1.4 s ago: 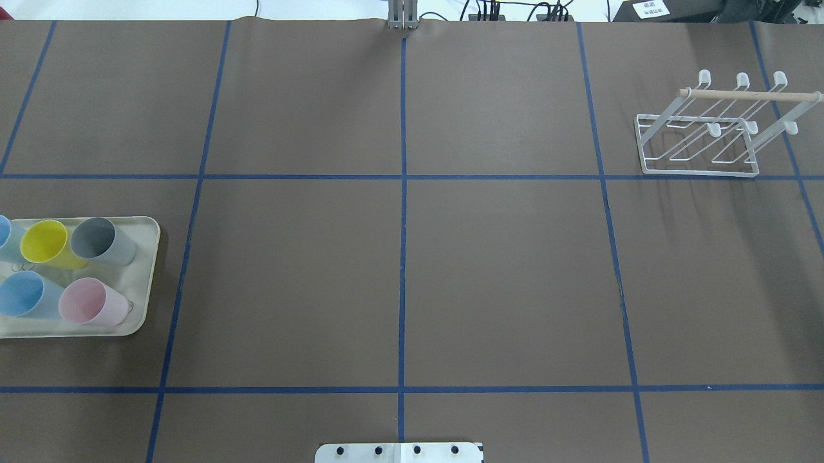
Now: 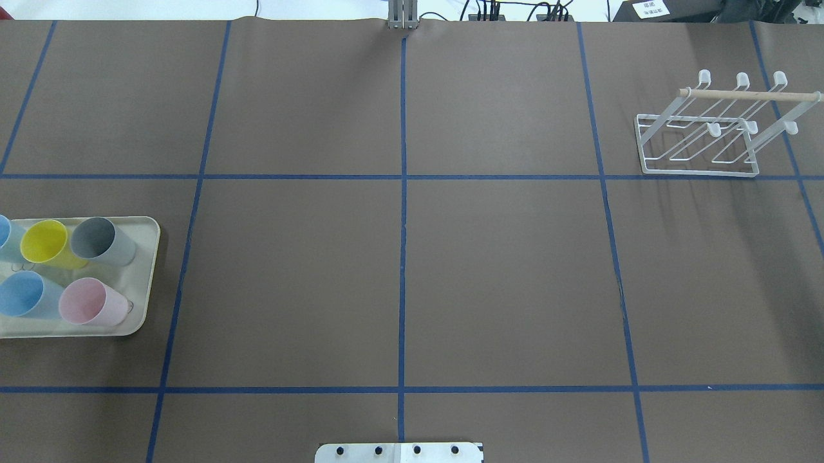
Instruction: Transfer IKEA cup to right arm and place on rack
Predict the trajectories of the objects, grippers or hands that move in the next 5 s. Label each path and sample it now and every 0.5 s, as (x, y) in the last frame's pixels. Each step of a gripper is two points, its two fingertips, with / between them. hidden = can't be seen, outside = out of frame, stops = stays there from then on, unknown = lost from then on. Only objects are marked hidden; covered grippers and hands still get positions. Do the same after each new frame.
light blue cup: (8, 239) (8, 239) (8, 239) (8, 239) (8, 239) (8, 239) (8, 239) (5, 224) (2, 207) (17, 159) (41, 95)
robot's right gripper: outside outside outside outside outside outside outside outside outside (823, 196)/outside (790, 175)/outside

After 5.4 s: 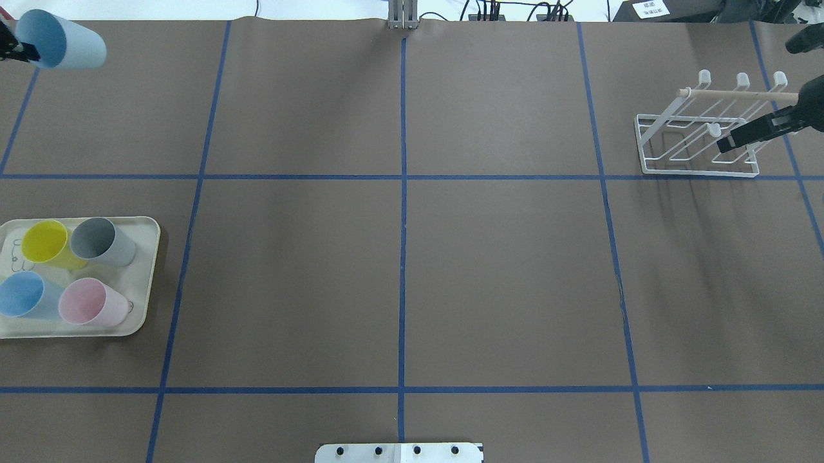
light blue cup: (62, 41) (175, 27) (283, 47) (373, 68) (396, 80) (416, 96) (435, 112) (441, 113) (445, 111) (450, 111) (453, 110)
robot's left gripper: (39, 53)/(40, 53) (154, 42)/(155, 41) (279, 65)/(279, 64) (352, 95)/(352, 93) (379, 111)/(380, 109) (398, 134)/(399, 132) (408, 148)/(409, 146) (409, 143)/(409, 141) (415, 145)/(415, 142) (421, 148)/(421, 146) (424, 146)/(424, 144)
robot's right gripper: (718, 146)/(754, 135) (656, 116)/(692, 116) (595, 129)/(622, 137) (554, 132)/(570, 140) (533, 118)/(532, 140) (522, 105)/(507, 143) (496, 103)/(475, 148) (503, 94)/(470, 147) (505, 89)/(467, 144) (499, 89)/(460, 145) (490, 96)/(455, 148)

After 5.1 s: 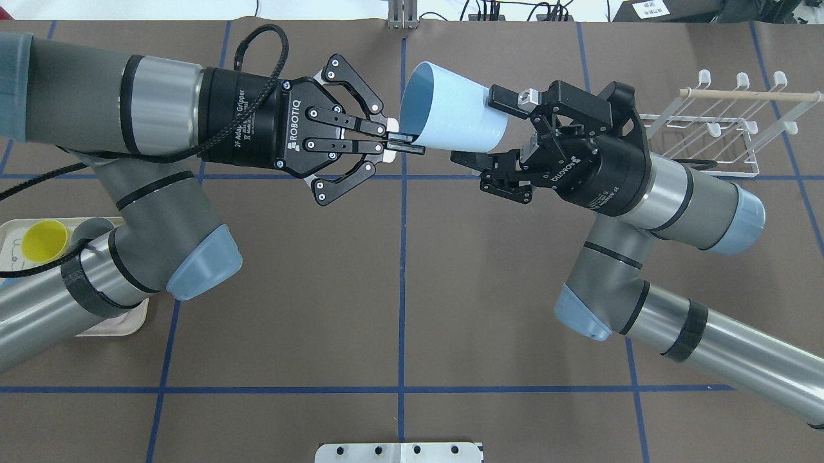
light blue cup: (453, 109) (452, 111) (464, 118) (493, 122) (530, 121) (595, 100) (693, 75) (770, 86) (814, 94) (817, 111) (812, 132)
robot's left gripper: (425, 147)/(425, 145) (425, 149)/(425, 147) (411, 176)/(420, 104) (349, 141)/(356, 48) (261, 122)/(281, 51) (190, 100)/(212, 40) (157, 99)/(183, 46) (150, 102)/(175, 50) (146, 111)/(171, 59) stops
robot's right gripper: (489, 97)/(454, 147) (480, 102)/(453, 142) (487, 107)/(459, 146) (523, 119)/(496, 149) (542, 123)/(536, 137) (599, 97)/(605, 105) (713, 64)/(724, 71) (806, 77)/(822, 82) outside outside outside

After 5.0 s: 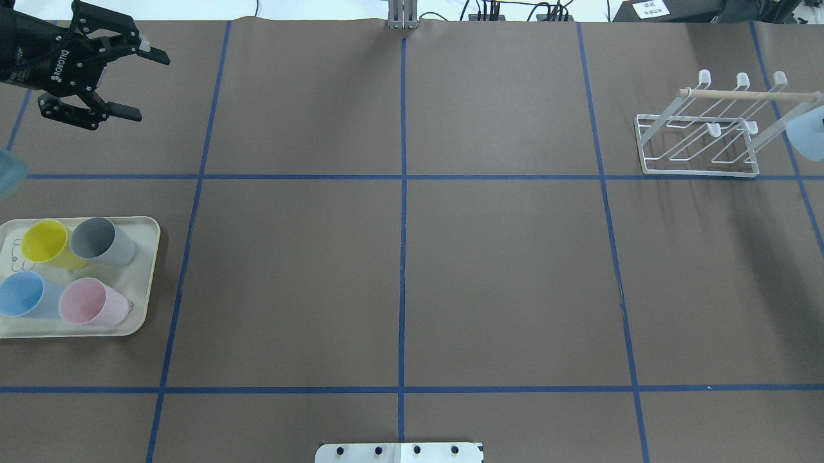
light blue cup: (812, 132) (809, 123) (805, 124) (800, 129) (793, 128) (787, 127) (783, 130) (777, 133) (771, 135) stops
robot's left gripper: (143, 113)/(168, 61) (142, 113)/(167, 61) (140, 115)/(165, 64) (141, 116)/(165, 64) (141, 116)/(166, 65) (141, 116)/(166, 65) (141, 116)/(166, 65) (137, 116)/(162, 66) (59, 160)/(90, 129) outside/(1, 194) outside
robot's right gripper: outside (819, 116)/outside (812, 120)/outside (800, 129)/outside (789, 126)/(821, 118) (778, 127)/(810, 117) (776, 127)/(808, 116) (785, 125)/outside (812, 121)/outside (814, 122)/outside (808, 124)/outside

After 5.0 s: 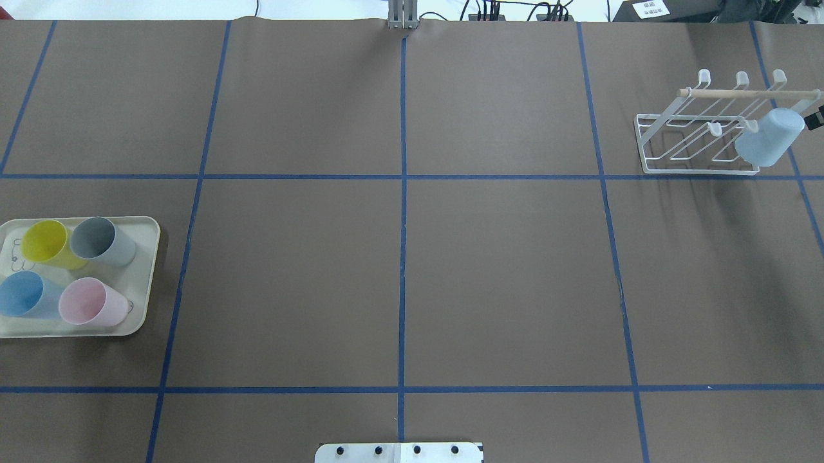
white cup: hidden hidden hidden hidden hidden hidden hidden hidden hidden (238, 99) (302, 112)
robot's left gripper: outside outside outside outside outside outside outside outside outside (150, 101)/(151, 100) (277, 132)/(278, 130)
robot's right gripper: (808, 124)/outside (805, 125)/outside (805, 126)/outside (802, 127)/outside (800, 128)/outside (790, 132)/outside (776, 133)/(819, 118) (712, 128)/(754, 118) (616, 113)/(657, 113) (526, 110)/(563, 128) (490, 101)/(517, 134)

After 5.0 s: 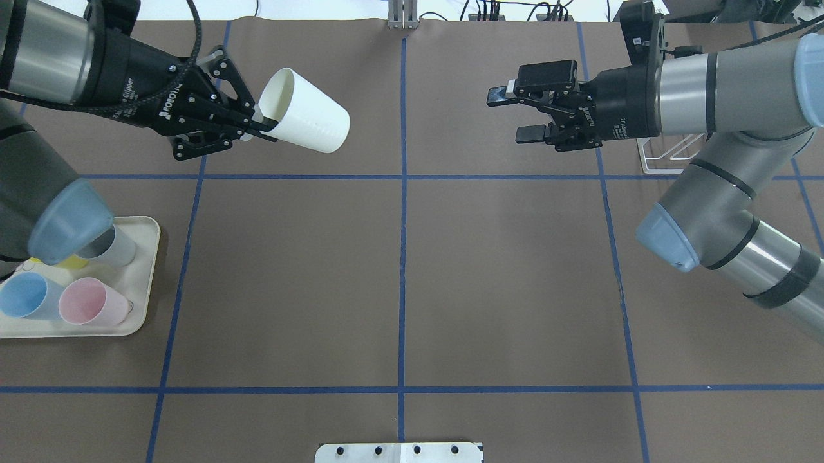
white cup: (304, 112) (354, 87) (374, 84) (393, 90) (411, 96) (420, 99) (422, 102) (424, 104) (424, 104) (424, 105) (431, 107)
robot's left gripper: (278, 132)/(279, 130) (331, 110)/(331, 107) (355, 118)/(355, 115) (387, 129)/(387, 126) (395, 135)/(396, 132) (397, 138)/(397, 135) (399, 142)/(399, 139) (399, 143)/(400, 140) (400, 142)/(400, 139) (400, 143)/(400, 137) (375, 172)/(380, 87)
robot's right gripper: (490, 101)/(516, 134) (478, 84)/(488, 132) (462, 75)/(456, 138) (460, 81)/(446, 144) (454, 75)/(439, 139) (450, 74)/(436, 135) (453, 74)/(438, 133) (456, 78)/(439, 137) (454, 83)/(438, 136) (450, 88)/(437, 133) (462, 89)/(446, 134)

